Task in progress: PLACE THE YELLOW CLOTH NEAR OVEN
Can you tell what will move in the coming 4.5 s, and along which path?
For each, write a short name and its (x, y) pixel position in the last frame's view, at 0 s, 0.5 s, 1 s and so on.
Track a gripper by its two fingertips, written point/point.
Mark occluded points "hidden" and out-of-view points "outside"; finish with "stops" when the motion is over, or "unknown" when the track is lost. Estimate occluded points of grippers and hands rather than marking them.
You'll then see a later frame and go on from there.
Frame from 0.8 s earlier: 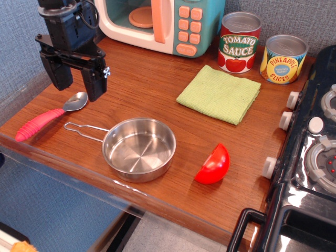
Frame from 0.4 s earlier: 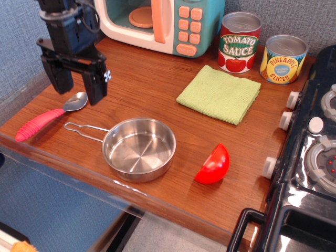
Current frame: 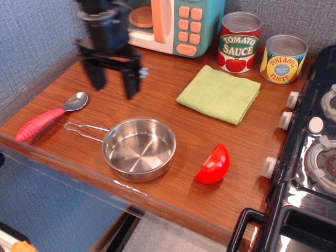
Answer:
folded yellow-green cloth: (219, 94) (219, 94) (220, 94) (220, 93) (217, 92) (163, 83) (122, 78) (106, 78) stops
black robot gripper: (99, 88)/(131, 98) (155, 84)/(188, 92) (194, 84)/(226, 91) (206, 91)/(237, 101) (204, 92)/(234, 102) (151, 84)/(179, 92) (111, 78)/(138, 85) (95, 74)/(123, 80) (98, 53)/(126, 59) (103, 46)/(132, 53)

